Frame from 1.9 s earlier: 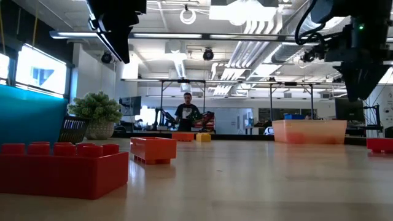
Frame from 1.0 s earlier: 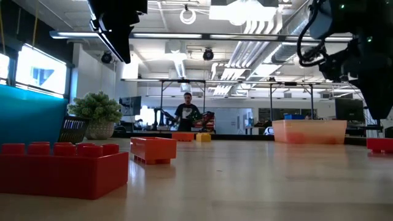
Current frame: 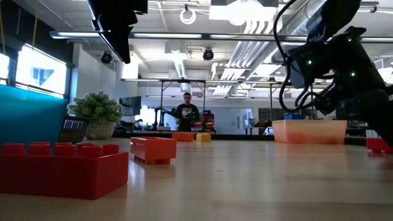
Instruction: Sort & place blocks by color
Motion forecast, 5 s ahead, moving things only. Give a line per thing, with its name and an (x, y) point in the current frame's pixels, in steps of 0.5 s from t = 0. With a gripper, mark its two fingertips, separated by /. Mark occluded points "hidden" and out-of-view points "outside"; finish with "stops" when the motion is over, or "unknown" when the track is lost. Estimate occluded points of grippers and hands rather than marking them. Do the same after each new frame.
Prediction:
red block: (381, 145) (381, 145) (339, 123) (296, 100) (268, 76) (248, 59) (230, 44) (213, 30) (206, 24) (201, 19) (196, 14)
robot's left gripper: (126, 62)/(130, 65) (126, 62)/(130, 65) (129, 63)/(133, 64) (145, 59)/(150, 59) (169, 54)/(176, 47) (186, 44)/(193, 34) (193, 36)/(196, 28) (196, 23)/(194, 18) (201, 16)/(199, 9) stops
robot's right gripper: outside outside (382, 146)/(383, 144) (303, 109)/(304, 111) (265, 78)/(264, 79) (237, 63)/(236, 62) (218, 47)/(217, 48) (209, 38)/(209, 41) (204, 28)/(204, 33) (198, 23)/(198, 28) (192, 15)/(193, 21)

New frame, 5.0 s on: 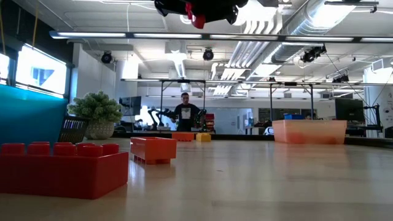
red block: (196, 14) (196, 14) (192, 20) (151, 42) (85, 42) hidden hidden hidden hidden hidden hidden
robot's left gripper: (201, 17)/(201, 8) (201, 16)/(200, 10) (198, 19)/(197, 15) (168, 43)/(166, 40) (108, 50)/(100, 44) (26, 35)/(2, 21) outside outside outside outside (75, 41)/(63, 34)
robot's right gripper: (192, 15)/(193, 21) (192, 16)/(193, 22) (193, 18)/(195, 26) (197, 27)/(201, 34) (197, 26)/(201, 34) (196, 25)/(202, 35) (196, 25)/(202, 35) (196, 26)/(202, 35) (196, 37)/(204, 45) (193, 41)/(201, 48) (198, 41)/(205, 48)

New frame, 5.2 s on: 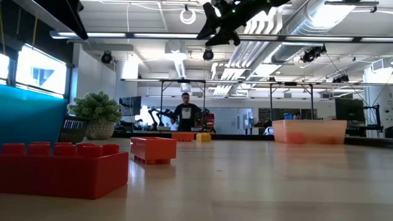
yellow block: (203, 137) (203, 137) (203, 137) (203, 137) (203, 137) (203, 137) (208, 137) (197, 116) (186, 95) (175, 74) (162, 38)
robot's left gripper: (87, 40)/(81, 35) (94, 42)/(91, 39) (94, 42)/(91, 39) (94, 42)/(91, 39) (94, 42)/(91, 39) (94, 42)/(91, 39) (94, 42)/(91, 39) (95, 42)/(95, 37) (92, 51)/(102, 44) (117, 42)/(127, 26) (130, 28)/(139, 7)
robot's right gripper: (197, 40)/(205, 46) (194, 80)/(203, 83) (197, 110)/(207, 112) (199, 128)/(209, 131) (198, 138)/(208, 140) (199, 139)/(206, 140) (205, 137)/(211, 138) (202, 119)/(206, 120) (195, 98)/(198, 100) (178, 76)/(180, 77) (162, 35)/(164, 38)

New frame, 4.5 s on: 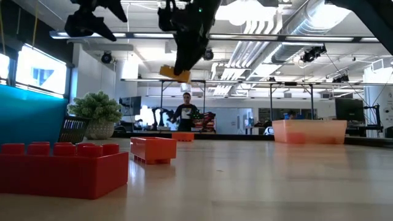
yellow block: (175, 74) (162, 38) (150, 14) (145, 11) (144, 12) (126, 34) (79, 66) (50, 86) (41, 97) (41, 102) hidden
robot's left gripper: (117, 42)/(127, 26) (130, 28)/(139, 7) (137, 23)/(145, 1) (139, 21)/(146, 0) (142, 15)/(144, 8) (125, 34)/(126, 29) (77, 64)/(78, 61) (46, 81)/(48, 82) (34, 93)/(33, 97) (36, 94)/(33, 101) (38, 88)/(34, 95)
robot's right gripper: (178, 76)/(180, 77) (162, 35)/(164, 38) (151, 18)/(155, 22) (143, 10)/(147, 14) (143, 11)/(148, 16) (150, 18)/(156, 23) (159, 27)/(164, 30) (165, 32)/(170, 34) (178, 43)/(183, 44) (215, 42)/(219, 41) (227, 40)/(232, 38)

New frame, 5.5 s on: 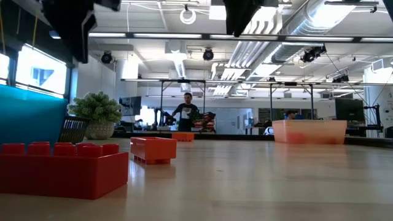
red block: (61, 171) (61, 171) (61, 171) (61, 171) (61, 171) (61, 171) (67, 166) (83, 126) (40, 51) (1, 31) hidden
robot's left gripper: (85, 67)/(82, 68) (103, 17)/outside (90, 22)/outside (70, 70)/(24, 46) (85, 105)/(24, 88) (91, 177)/(19, 201) (105, 189)/(65, 213) (109, 150)/(93, 156) (56, 57)/(36, 51) outside outside
robot's right gripper: (230, 37)/(237, 38) (230, 32)/(238, 35) (229, 31)/(238, 35) (227, 31)/(236, 34) (226, 30)/(235, 33) (226, 25)/(235, 29) (227, 25)/(235, 29) (224, 32)/(232, 35) (214, 34)/(224, 39) (193, 16)/(204, 26) outside/(184, 1)

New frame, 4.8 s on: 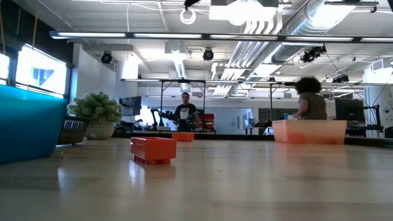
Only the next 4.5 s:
orange block: (154, 150) (154, 150) (154, 150) (154, 150) (154, 150) (154, 150) (154, 150) (156, 150) (155, 139) (160, 105)
robot's left gripper: outside outside outside outside outside outside outside outside outside (9, 46)/outside
robot's right gripper: outside/(187, 7) outside (162, 4)/(180, 25) (155, 51)/(177, 66) (151, 99)/(178, 107) (136, 121)/(168, 127) (133, 130)/(166, 135) (138, 156)/(170, 157) (150, 156)/(164, 156) (153, 112)/(163, 113)

